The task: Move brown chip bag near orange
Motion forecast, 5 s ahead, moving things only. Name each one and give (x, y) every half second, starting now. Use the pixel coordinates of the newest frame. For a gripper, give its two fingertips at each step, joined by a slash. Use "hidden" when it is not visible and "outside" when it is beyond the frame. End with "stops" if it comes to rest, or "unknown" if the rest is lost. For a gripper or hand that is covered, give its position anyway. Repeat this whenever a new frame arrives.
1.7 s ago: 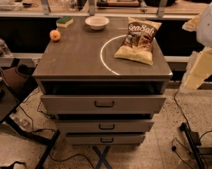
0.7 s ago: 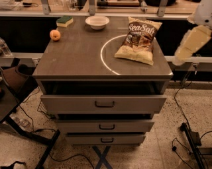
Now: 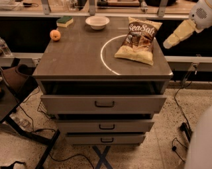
robot gripper: (166, 45)/(198, 31) (165, 39)/(199, 28) (159, 35)/(195, 30) (150, 32)/(186, 33) (138, 29)/(173, 32) (129, 29)/(161, 31) (124, 31)/(152, 33) (122, 33)/(145, 34) (123, 34)/(138, 36) (125, 35)/(133, 35) (125, 35)/(132, 35)

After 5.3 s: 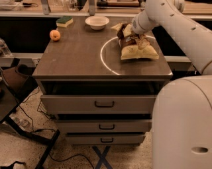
brown chip bag: (135, 41) (135, 41) (135, 40) (135, 38) (141, 26) (149, 10) (145, 6) (124, 10) (104, 15) (90, 19) (84, 21)
robot gripper: (125, 35)/(132, 36) (125, 35)/(132, 36) (126, 33)/(133, 33) (128, 30)/(134, 30) (134, 19)/(140, 19) (142, 5)/(148, 5) (137, 0)/(143, 0) (115, 0)/(121, 0) (96, 0)/(102, 1) (84, 2)/(89, 2) (79, 5)/(84, 5)

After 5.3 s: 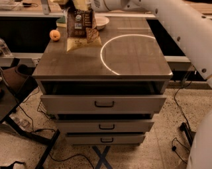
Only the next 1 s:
brown chip bag: (80, 23) (75, 33) (69, 44)
robot gripper: (76, 7)/(81, 7) (68, 9)/(86, 10) (60, 12)/(90, 13)

